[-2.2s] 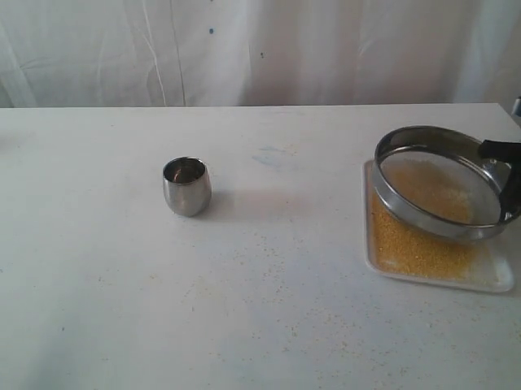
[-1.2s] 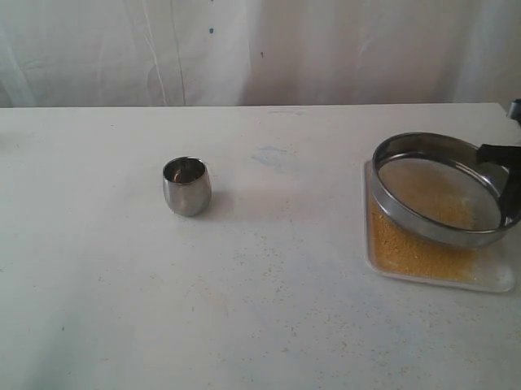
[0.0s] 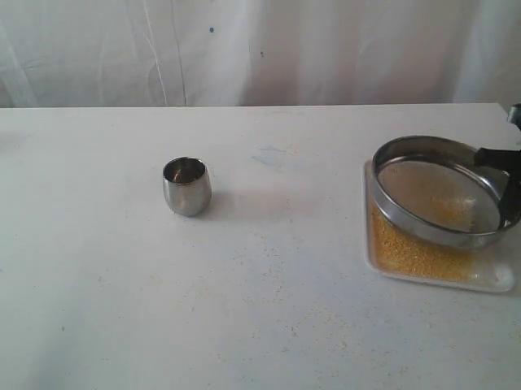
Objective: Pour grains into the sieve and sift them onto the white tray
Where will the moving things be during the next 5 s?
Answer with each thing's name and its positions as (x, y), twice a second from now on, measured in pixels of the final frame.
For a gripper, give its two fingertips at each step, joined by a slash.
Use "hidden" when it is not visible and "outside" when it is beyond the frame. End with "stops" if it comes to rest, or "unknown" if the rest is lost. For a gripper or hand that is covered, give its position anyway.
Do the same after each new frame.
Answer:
round metal sieve: (444, 193) (445, 181) (442, 174) (437, 174) (431, 177) (425, 180) (434, 202) (438, 184) (436, 193) (433, 186) (431, 179)
robot's right gripper: (509, 214)/(513, 215) (510, 201)/(513, 202) (504, 207)/(507, 208) (495, 200)/(498, 202) (487, 214)/(490, 215) (488, 204)/(491, 205) (503, 219)/(506, 219) (511, 207)/(514, 208) (502, 212)/(505, 213) stops

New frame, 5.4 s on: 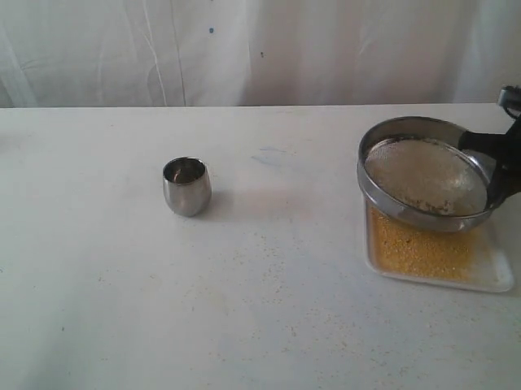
round metal sieve: (429, 174) (435, 164) (442, 154) (447, 144) (449, 138) (451, 134) (450, 133) (447, 152) (442, 166) (433, 187) (426, 200)
robot's right gripper: (494, 201)/(497, 202) (499, 203)/(502, 204) (514, 173)/(517, 174) (519, 160)/outside (519, 153)/outside outside (519, 149)/outside (517, 190)/(519, 191) (510, 174)/(513, 175) (508, 190)/(511, 191) (487, 213)/(505, 218)

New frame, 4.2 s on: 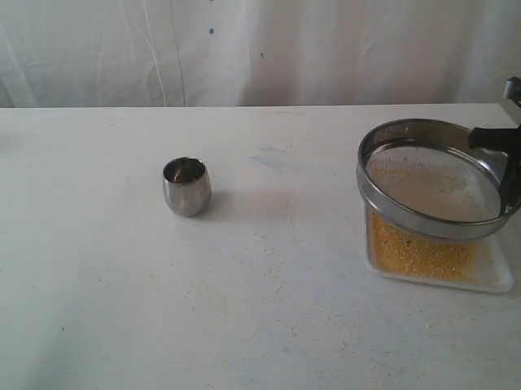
round metal sieve: (438, 180) (430, 192) (426, 200) stops
robot's right gripper: (510, 197)/(513, 198) (502, 203)/(505, 204) (480, 217)/(508, 225) (485, 179)/(517, 190) (517, 238)/outside outside outside outside outside outside outside

